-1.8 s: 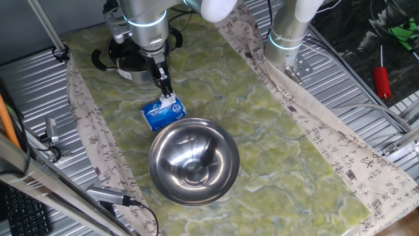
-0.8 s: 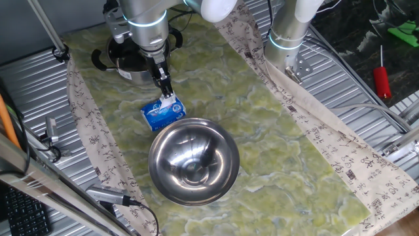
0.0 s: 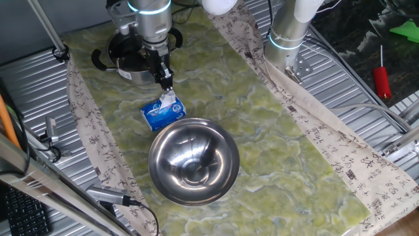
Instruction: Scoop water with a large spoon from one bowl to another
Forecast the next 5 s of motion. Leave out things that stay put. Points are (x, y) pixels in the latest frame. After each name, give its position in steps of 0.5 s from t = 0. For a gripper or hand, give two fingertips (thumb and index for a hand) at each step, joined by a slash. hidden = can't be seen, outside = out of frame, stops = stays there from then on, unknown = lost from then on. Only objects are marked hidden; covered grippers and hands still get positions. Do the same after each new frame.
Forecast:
green cloth: (407, 31) (407, 29) (406, 29) (405, 28) (404, 29) (404, 30) (404, 31) (405, 32) (405, 32) (409, 28) (408, 17)
gripper: (167, 93)/(158, 81) (163, 90)/(160, 87) (159, 89)/(159, 89) (156, 90)/(156, 90) (154, 91)/(154, 91) (150, 94)/(150, 94) (151, 91)/(151, 91) (152, 89)/(152, 89) (152, 88)/(152, 88) (150, 88)/(150, 88) (152, 83)/(152, 83)

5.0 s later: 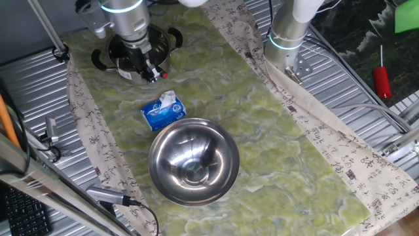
green cloth: (408, 17) (399, 23) (396, 27) (411, 23) (408, 18) (403, 22) (403, 27) (410, 29) (410, 7) (407, 18) (403, 29)
gripper: (152, 83)/(152, 83) (151, 84)/(151, 84) (152, 84)/(152, 84) (153, 84)/(153, 84) (157, 81)/(157, 81) (161, 78)/(161, 78) (162, 78)/(162, 78) (165, 76)/(165, 76) stops

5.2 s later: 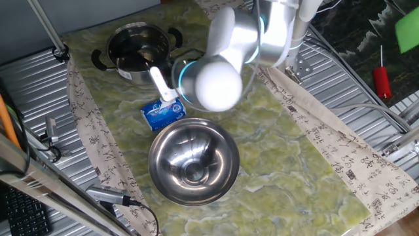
green cloth: (409, 31) (409, 23) hidden hidden hidden hidden hidden hidden hidden hidden hidden
gripper: (167, 77)/(167, 77) (168, 78)/(166, 75) (169, 82)/(163, 72) (167, 82)/(161, 73) (165, 79)/(161, 72) (164, 78)/(160, 73) (163, 77)/(160, 73) (162, 78)/(158, 74) (162, 78)/(157, 76) (162, 79)/(157, 79) (163, 80)/(157, 80)

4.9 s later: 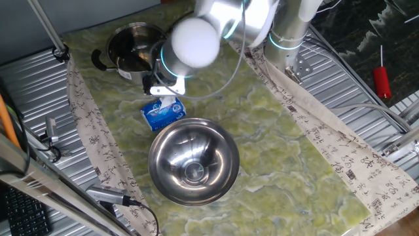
gripper: (163, 80)/(157, 80) (163, 80)/(158, 81) (163, 82)/(158, 84) (164, 82)/(159, 85) (166, 78)/(162, 81) (167, 73)/(163, 78) (167, 73)/(164, 77) (167, 72)/(164, 77) (166, 72)/(164, 79) (164, 69)/(158, 84) (166, 67)/(156, 80)

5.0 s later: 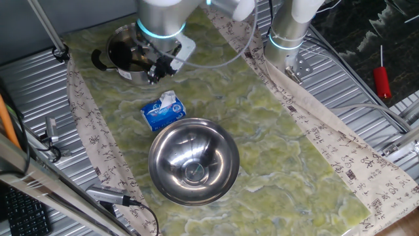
gripper: (166, 67)/(156, 80) (166, 65)/(155, 70) (164, 66)/(153, 68) (165, 66)/(153, 68) (167, 65)/(155, 68) (172, 63)/(155, 67) stops

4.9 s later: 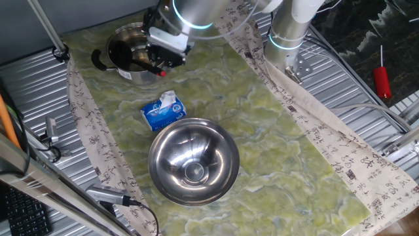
human hand: outside outside outside outside outside outside (411, 26)/(406, 20) (402, 52)/(397, 46) outside outside outside
gripper: (161, 66)/(155, 64) (157, 68)/(152, 65) (157, 69)/(152, 65) (161, 69)/(157, 65) (165, 72)/(161, 67) (168, 74)/(160, 66) (169, 74)/(161, 65) (167, 74)/(159, 65) (166, 76)/(158, 67) stops

